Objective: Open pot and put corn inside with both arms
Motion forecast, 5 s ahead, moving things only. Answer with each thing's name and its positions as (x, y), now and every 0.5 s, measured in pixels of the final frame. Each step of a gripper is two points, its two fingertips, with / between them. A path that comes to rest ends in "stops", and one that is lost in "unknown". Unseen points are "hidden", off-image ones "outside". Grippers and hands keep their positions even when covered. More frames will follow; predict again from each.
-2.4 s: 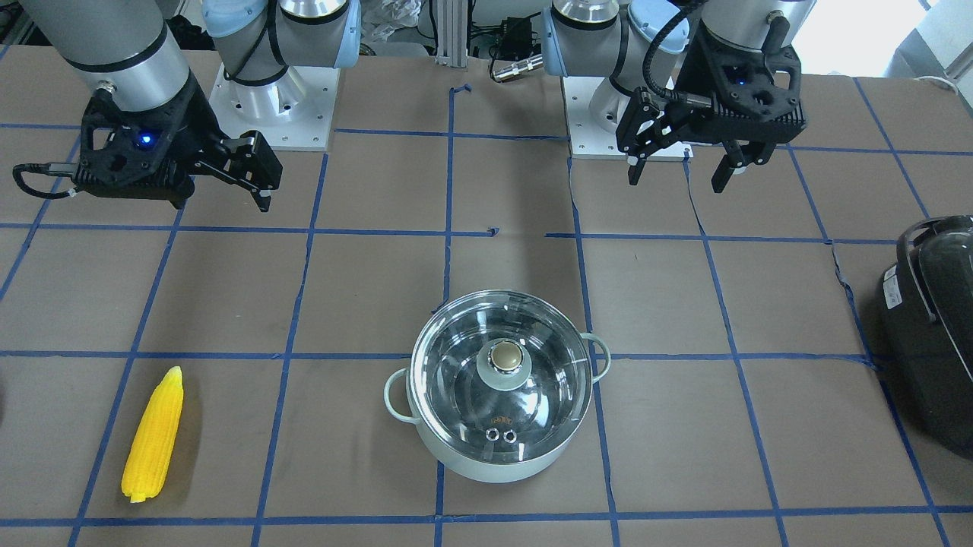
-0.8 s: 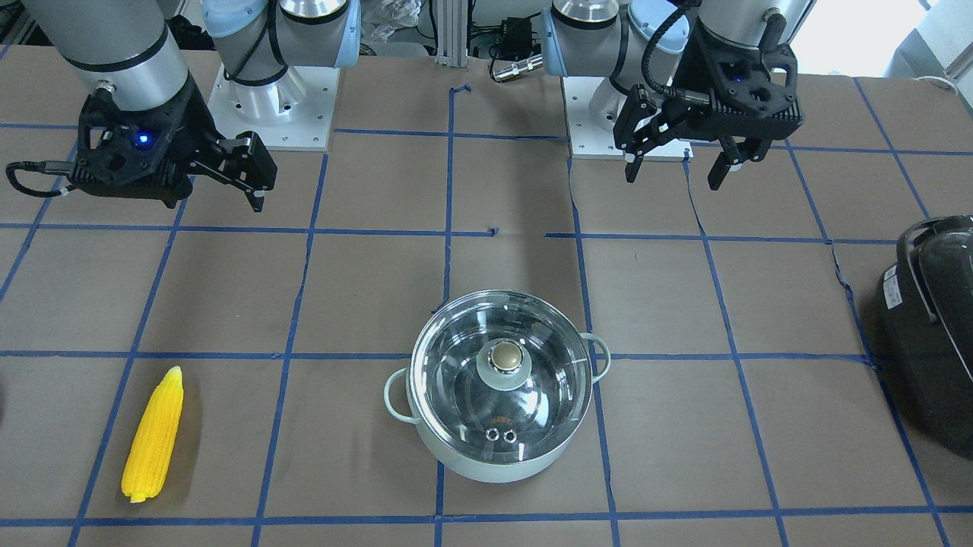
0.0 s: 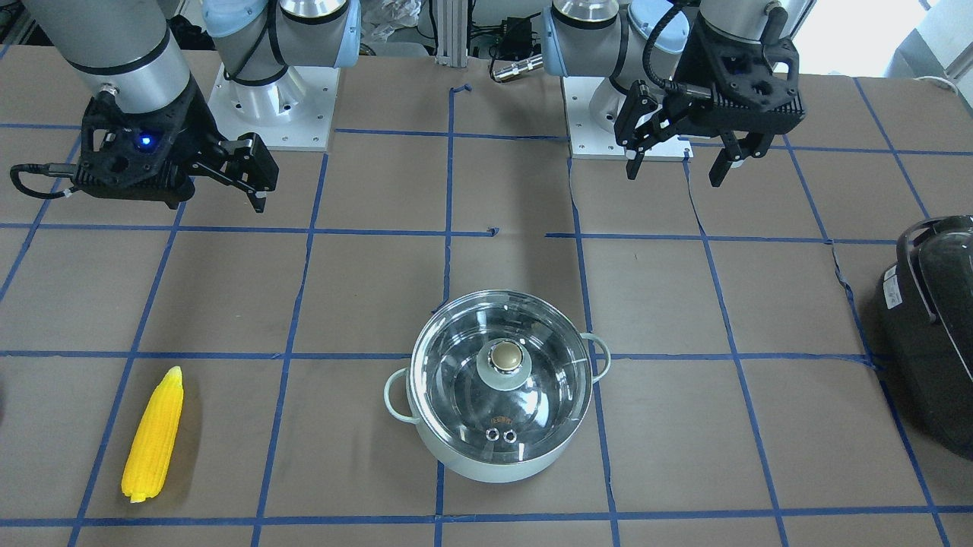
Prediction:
glass pot lid: (502, 374) (502, 374) (502, 374) (502, 374) (502, 374) (502, 374) (504, 373) (507, 373) (548, 365) (634, 348) (681, 353)
yellow corn cob: (154, 435) (154, 435) (154, 435) (154, 435) (154, 435) (154, 435) (154, 435) (154, 435) (152, 435) (150, 436) (235, 420)
robot's left gripper: (709, 183)/(633, 176) (703, 192)/(628, 184) (655, 260)/(580, 255) (557, 344)/(484, 344) (527, 379)/(457, 378) (531, 364)/(465, 364) (530, 364)/(471, 364) (523, 364)/(487, 365) (540, 351)/(503, 352) (646, 334)/(609, 335) (743, 348)/(709, 349)
robot's right gripper: (260, 207)/(182, 203) (260, 207)/(181, 204) (257, 207)/(178, 204) (243, 214)/(164, 209) (172, 249)/(99, 235) (150, 335)/(85, 317) (168, 395)/(107, 380) (181, 416)/(123, 403) (187, 428)/(129, 418) (177, 433)/(144, 428) (190, 435)/(161, 431)

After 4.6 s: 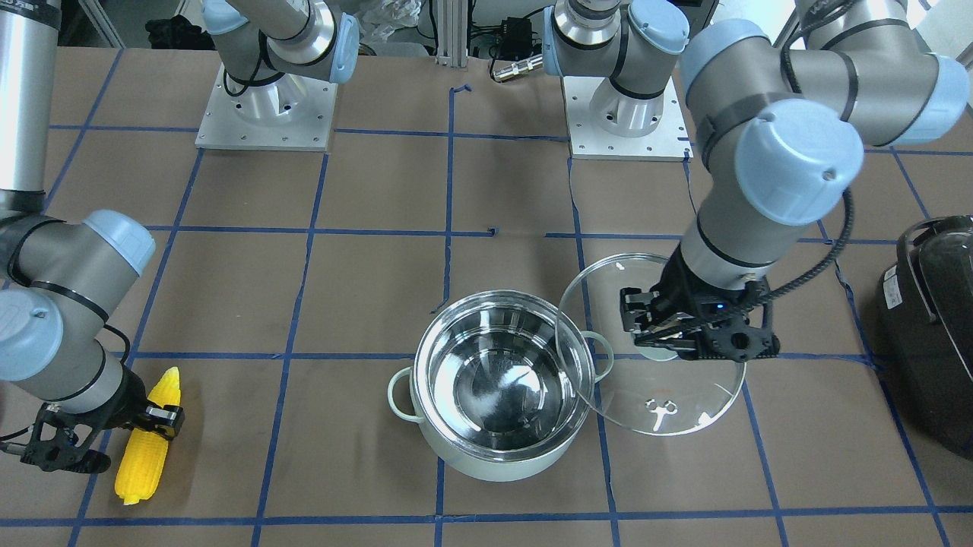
glass pot lid: (652, 345) (689, 355) (726, 366) (755, 374) (750, 372) stops
yellow corn cob: (149, 436) (258, 415) (367, 395) (457, 379) (474, 383) (491, 388) stops
robot's left gripper: (672, 335)/(636, 336) (751, 355)/(717, 355) (775, 370)/(743, 369) (780, 367)/(751, 367) (774, 364)/(746, 365) (771, 363)/(743, 363) (789, 359)/(738, 361) (792, 348)/(734, 350) (722, 290)/(651, 290) (683, 198)/(603, 194) (681, 183)/(601, 176)
robot's right gripper: (172, 434)/(146, 429) (214, 431)/(184, 427) (385, 383)/(358, 381) (493, 357)/(469, 356) (506, 365)/(484, 363) (511, 368)/(481, 366) (524, 356)/(458, 353) (448, 349)/(374, 340) (287, 288)/(208, 273) (233, 232)/(153, 216) (246, 216)/(170, 202)

